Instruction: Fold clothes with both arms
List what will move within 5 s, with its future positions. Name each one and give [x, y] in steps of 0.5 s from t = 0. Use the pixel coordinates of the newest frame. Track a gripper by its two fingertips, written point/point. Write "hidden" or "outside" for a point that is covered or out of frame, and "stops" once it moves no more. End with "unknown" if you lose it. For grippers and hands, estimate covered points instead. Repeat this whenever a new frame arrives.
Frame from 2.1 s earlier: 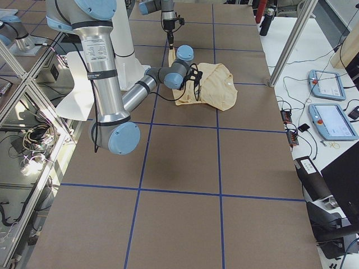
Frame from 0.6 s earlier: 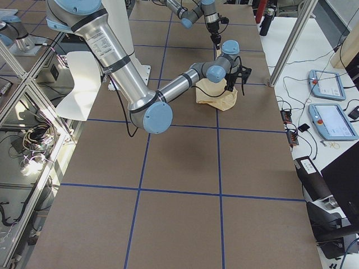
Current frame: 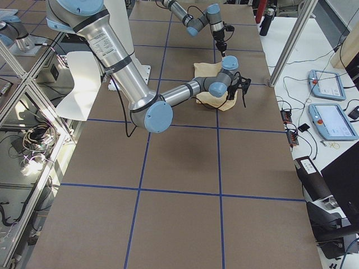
robot's left gripper: [223, 57]/[224, 57] [227, 59]/[227, 59] [229, 60]/[229, 61] [228, 63]/[228, 63] [226, 60]/[230, 61] [221, 50]/[226, 51] [218, 46]/[223, 47] stops
robot's right gripper: [232, 98]/[232, 98] [234, 100]/[234, 101] [235, 102]/[235, 102] [233, 102]/[233, 102] [234, 100]/[232, 104] [232, 94]/[228, 105] [214, 91]/[210, 103] [201, 94]/[197, 105] [198, 96]/[194, 105] [196, 99]/[195, 100] [195, 99]/[195, 99]

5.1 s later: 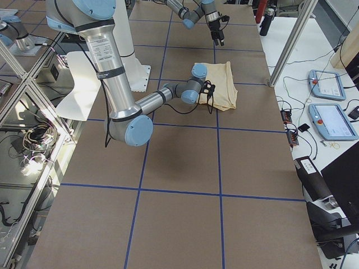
pale yellow shirt: [216, 86] [216, 86] [216, 86] [216, 86] [215, 86] [214, 86] [202, 84] [184, 83] [179, 82] stops
robot's left gripper: [217, 46]/[222, 46] [217, 46]/[222, 46] [217, 46]/[222, 46] [217, 46]/[222, 46] [217, 46]/[222, 47] [217, 46]/[222, 46] [217, 46]/[222, 46] [218, 46]/[222, 46] [217, 46]/[222, 46] [213, 48]/[218, 48] [198, 53]/[203, 53]
robot's right gripper: [195, 98]/[195, 98] [198, 97]/[196, 101] [202, 96]/[197, 106] [202, 96]/[197, 107] [200, 100]/[199, 103] [197, 97]/[197, 98] [180, 84]/[180, 84] [157, 73]/[157, 73] [152, 68]/[151, 69] [167, 62]/[161, 70] [186, 63]/[180, 74]

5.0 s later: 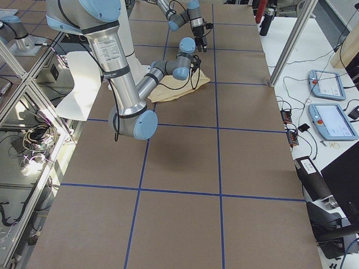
pale yellow shirt: [177, 82] [177, 82] [177, 82] [177, 82] [178, 81] [180, 80] [185, 78] [192, 76] [197, 74] stops
robot's left gripper: [199, 52]/[204, 53] [192, 57]/[196, 58] [187, 62]/[192, 64] [188, 62]/[192, 65] [190, 63]/[192, 65] [196, 62]/[196, 62] [205, 59]/[205, 60] [217, 62]/[217, 62] [225, 62]/[225, 62] [227, 59]/[229, 59] [218, 48]/[223, 48]
robot's right gripper: [185, 63]/[179, 74] [191, 64]/[185, 76] [192, 64]/[186, 76] [193, 64]/[186, 75] [193, 64]/[186, 76] [193, 65]/[186, 76] [193, 66]/[186, 78] [193, 69]/[186, 80] [193, 70]/[187, 81] [193, 70]/[187, 81] [191, 73]/[186, 84]

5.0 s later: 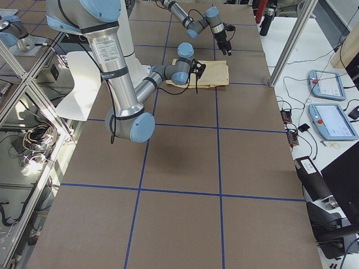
robot's left gripper: [219, 49]/[224, 49] [199, 47]/[204, 46] [180, 57]/[186, 57] [176, 59]/[181, 60] [177, 62]/[178, 62] [176, 62]/[178, 62] [175, 61]/[178, 62] [174, 62]/[177, 63] stops
robot's right gripper: [192, 72]/[186, 84] [190, 74]/[184, 85] [189, 73]/[183, 84] [189, 73]/[184, 84] [189, 73]/[184, 84] [189, 73]/[184, 84] [189, 73]/[184, 84] [189, 73]/[184, 84] [188, 74]/[183, 85] [185, 73]/[180, 83] [177, 73]/[171, 83]

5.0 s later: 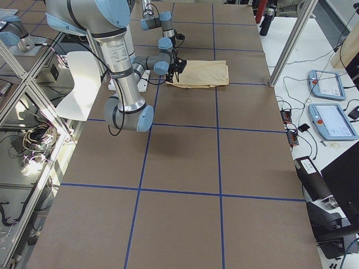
robot's left gripper: [174, 63]/[175, 63] [174, 63]/[175, 63] [174, 63]/[175, 63] [174, 63]/[175, 63] [174, 63]/[175, 63] [174, 63]/[174, 63] [174, 63]/[174, 63] [174, 63]/[174, 63] [174, 63]/[174, 63] [173, 62]/[173, 62] [162, 65]/[162, 65]
robot's right gripper: [177, 73]/[172, 82] [174, 75]/[168, 85] [174, 76]/[169, 85] [176, 76]/[171, 84] [176, 77]/[172, 84] [175, 79]/[173, 83] [175, 79]/[173, 83] [175, 80]/[174, 82] [175, 81]/[175, 81] [172, 80]/[172, 81] [167, 80]/[167, 81]

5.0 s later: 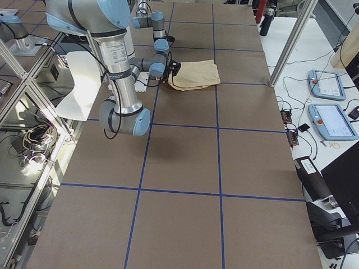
pale yellow shirt: [192, 75] [191, 75] [190, 74] [194, 74] [198, 74] [200, 73] stops
robot's left gripper: [163, 65]/[163, 65] [159, 64]/[159, 64] [168, 59]/[168, 59] [181, 53]/[181, 53] [193, 54]/[193, 54] [203, 57]/[203, 57] [205, 59]/[205, 59] [207, 57]/[208, 57] [209, 47]/[216, 47] [208, 41]/[215, 42] [206, 38]/[212, 39]
robot's right gripper: [168, 80]/[167, 81] [167, 79]/[166, 79] [179, 75]/[178, 75] [190, 70]/[190, 71] [202, 67]/[201, 67] [208, 71]/[207, 72] [209, 76]/[208, 76] [210, 75]/[210, 76] [214, 63]/[210, 72] [203, 60]/[200, 68] [196, 66]/[196, 68]

